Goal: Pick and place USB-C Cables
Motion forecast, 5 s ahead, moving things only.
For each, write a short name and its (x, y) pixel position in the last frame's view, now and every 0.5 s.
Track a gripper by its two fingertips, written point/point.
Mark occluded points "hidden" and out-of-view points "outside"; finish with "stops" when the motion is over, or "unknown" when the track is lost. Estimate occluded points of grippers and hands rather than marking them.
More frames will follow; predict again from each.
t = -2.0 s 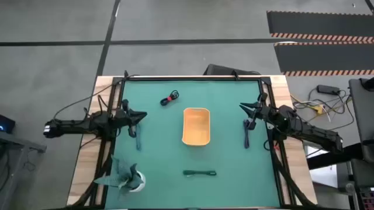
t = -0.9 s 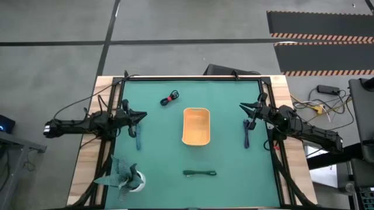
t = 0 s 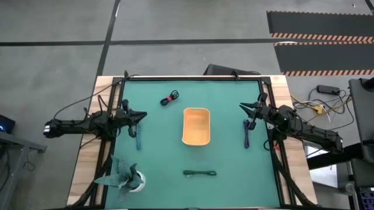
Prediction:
robot's left gripper: (147, 114)/(147, 115) (147, 114)/(147, 115) (147, 114)/(147, 115) (147, 114)/(147, 115) (146, 113)/(146, 113) (139, 106)/(139, 107) (136, 107)/(136, 108) (129, 101)/(129, 102) (131, 96)/(131, 97) stops
robot's right gripper: (240, 105)/(240, 104) (240, 105)/(240, 104) (240, 105)/(240, 104) (240, 105)/(240, 104) (240, 105)/(240, 104) (240, 105)/(240, 105) (244, 107)/(244, 107) (239, 107)/(239, 106) (233, 106)/(233, 105) (224, 104)/(224, 103) (209, 104)/(209, 104)

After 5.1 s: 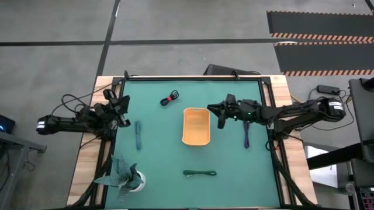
robot's right gripper: (206, 105)/(206, 104) (198, 109)/(198, 108) (196, 115)/(197, 114) (195, 119)/(195, 118) (205, 117)/(205, 117) (227, 126)/(228, 126) (237, 133)/(238, 133) (237, 133)/(241, 132) (236, 134)/(243, 132) (236, 133)/(240, 132) (237, 132)/(237, 132)

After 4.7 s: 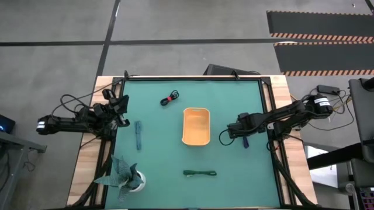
purple bundled cable: (244, 134) (243, 134) (237, 130) (228, 127) (221, 125) (210, 123) (198, 123) (196, 122) (194, 124) stops
robot's right gripper: (236, 132)/(238, 132) (237, 132)/(237, 132) (232, 128)/(232, 128) (223, 125)/(224, 125) (216, 122)/(216, 122) (208, 120)/(208, 120) (196, 118)/(196, 118) (195, 118)/(195, 118) (191, 121)/(191, 121) stops

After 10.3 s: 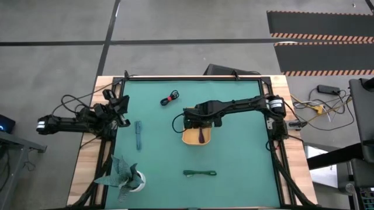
robot's left gripper: (129, 96)/(130, 97) (129, 96)/(130, 97) (129, 96)/(129, 96) (136, 99)/(136, 99) (144, 100)/(144, 100) (155, 99)/(155, 99) (169, 98)/(170, 99) (183, 100)/(183, 101) (179, 103)/(179, 103) (165, 112)/(165, 112) (155, 129)/(156, 129)
robot's right gripper: (194, 125)/(198, 125) (194, 125)/(197, 124) (197, 118)/(198, 117) (202, 119)/(202, 118) (205, 121)/(206, 120) (216, 122)/(216, 121) (226, 123)/(226, 121) (235, 123)/(235, 121) (240, 120)/(241, 119) (240, 116)/(241, 114) (240, 116)/(241, 114)

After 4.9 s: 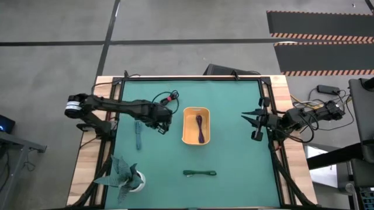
blue bundled cable: (138, 135) (138, 135) (138, 135) (138, 135) (138, 135) (138, 135) (138, 135) (140, 135) (142, 133) (153, 124) (168, 117)
robot's left gripper: (156, 123)/(156, 123) (151, 134)/(151, 134) (138, 130)/(143, 132) (136, 129)/(143, 132) (136, 130)/(143, 132) (136, 130)/(143, 131) (138, 130)/(144, 131) (141, 130)/(142, 130) (146, 128)/(146, 128) (156, 118)/(157, 118) (171, 110)/(172, 111)

